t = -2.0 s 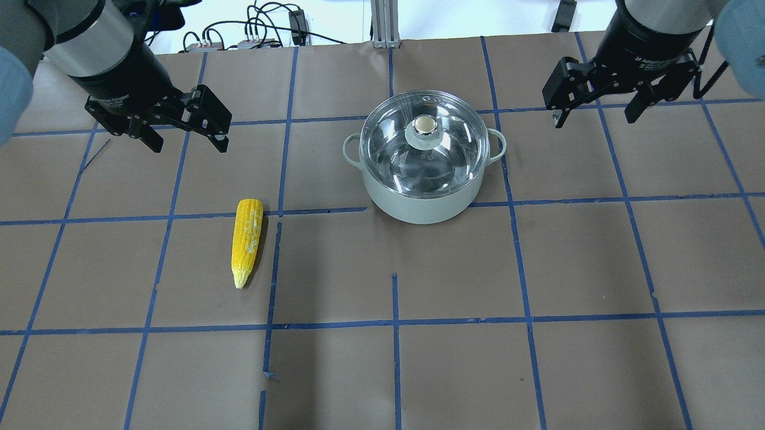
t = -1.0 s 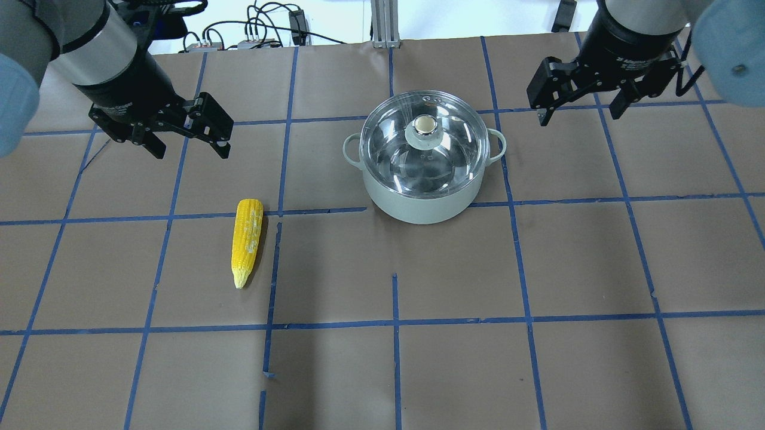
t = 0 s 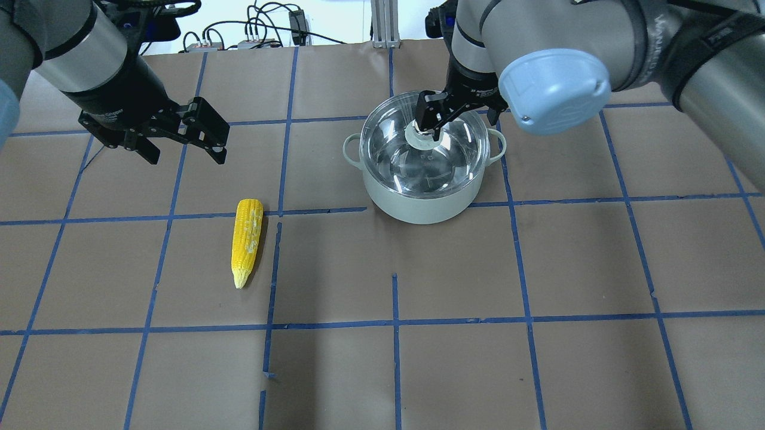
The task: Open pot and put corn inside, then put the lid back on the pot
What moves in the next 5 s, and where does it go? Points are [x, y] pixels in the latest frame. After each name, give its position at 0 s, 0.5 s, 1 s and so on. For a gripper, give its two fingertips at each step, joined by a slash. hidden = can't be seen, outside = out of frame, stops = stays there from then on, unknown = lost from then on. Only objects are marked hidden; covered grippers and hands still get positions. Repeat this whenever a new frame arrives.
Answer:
glass pot lid: [424, 142] [424, 142] [424, 142] [424, 142] [424, 142] [424, 142] [424, 142] [425, 142] [432, 137] [469, 111] [506, 84]
robot's left gripper: [160, 159]/[221, 158] [160, 172]/[222, 172] [157, 188]/[220, 188] [155, 175]/[217, 174] [158, 142]/[220, 142] [165, 146]/[226, 145] [170, 143]/[230, 141] [171, 142]/[230, 140] [170, 142]/[230, 140] [169, 141]/[229, 140] [176, 144]/[229, 147]
robot's right gripper: [436, 136]/[489, 123] [402, 137]/[450, 123] [396, 126]/[442, 112] [398, 121]/[445, 112] [398, 122]/[445, 117] [400, 125]/[447, 119] [405, 125]/[442, 120] [413, 125]/[436, 122] [413, 121]/[437, 118] [428, 94]/[454, 92] [488, 54]/[514, 52]

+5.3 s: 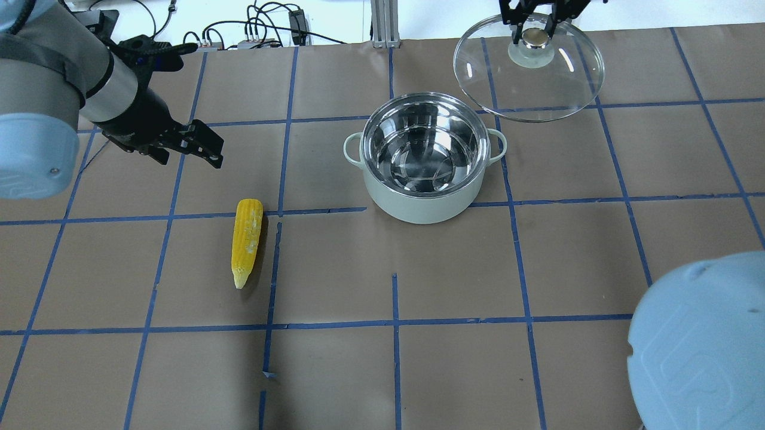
glass pot lid: [528, 68] [567, 66] [599, 75] [596, 128] [600, 158] [602, 165] stops
yellow corn cob: [246, 241] [246, 241] [246, 241] [246, 241] [245, 241] [243, 234] [244, 206] [265, 177] [329, 149] [371, 133] [402, 122]
robot's left gripper: [169, 159]/[218, 162] [187, 180]/[231, 184] [204, 197]/[245, 200] [215, 211]/[255, 214] [220, 217]/[258, 219] [229, 216]/[248, 216] [225, 195]/[234, 194] [250, 143]/[259, 141] [312, 128]/[320, 124] [347, 113]/[355, 109] [378, 101]/[386, 96]
robot's right gripper: [517, 41]/[544, 39] [557, 37]/[586, 36] [585, 41]/[618, 40] [583, 97]/[617, 97] [585, 127]/[620, 127] [588, 131]/[623, 130] stops

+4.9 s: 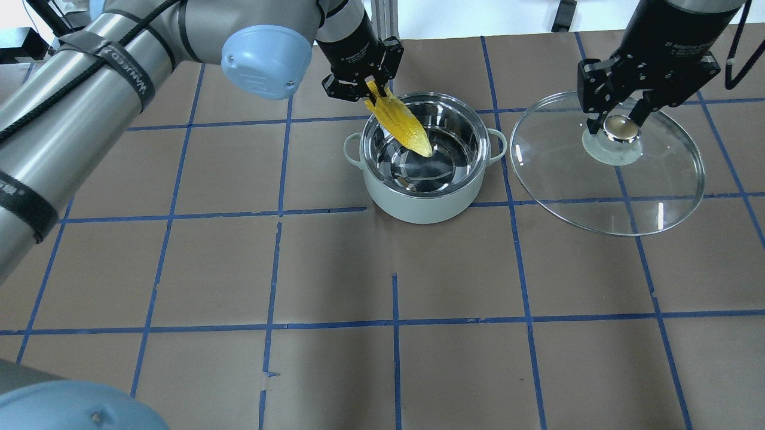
glass pot lid: [607, 165] [607, 165] [607, 165] [607, 165] [596, 160] [583, 155] [551, 155] [498, 156] [463, 144] [436, 137] [429, 136]
yellow corn cob: [399, 119] [410, 131] [421, 143] [429, 152] stops
robot's left gripper: [374, 101]/[381, 97] [373, 109]/[397, 95] [349, 111]/[394, 89] [273, 117]/[320, 109] [182, 136]/[236, 130] [148, 155]/[207, 150] [131, 162]/[192, 156] [126, 166]/[188, 159] [132, 160]/[193, 152] stops
robot's right gripper: [591, 130]/[627, 129] [592, 130]/[627, 129] [592, 130]/[627, 129] [592, 131]/[627, 129] [592, 130]/[627, 128] [588, 127]/[624, 126] [526, 127]/[558, 125] [487, 132]/[516, 129] [451, 124]/[476, 120] [420, 112]/[445, 108] [415, 111]/[438, 106]

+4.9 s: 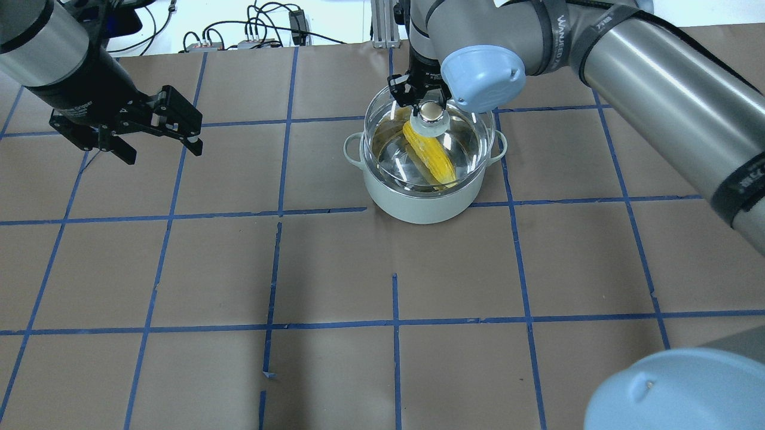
robot's right gripper: [416, 112]/[439, 107] [413, 111]/[436, 106] [408, 115]/[432, 110] [410, 118]/[434, 113] [412, 121]/[436, 116] [413, 124]/[436, 120] [412, 123]/[435, 119] [411, 118]/[435, 114] [411, 122]/[434, 117] [406, 123]/[436, 117] [402, 121]/[446, 113]

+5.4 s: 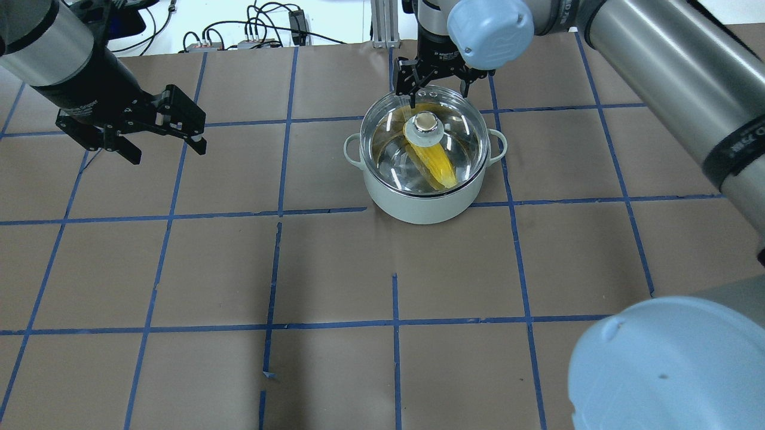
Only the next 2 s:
robot's right gripper: [414, 106]/[461, 97] [444, 78]/[498, 67] [489, 112]/[551, 103] [548, 153]/[615, 149] [555, 155]/[624, 152]

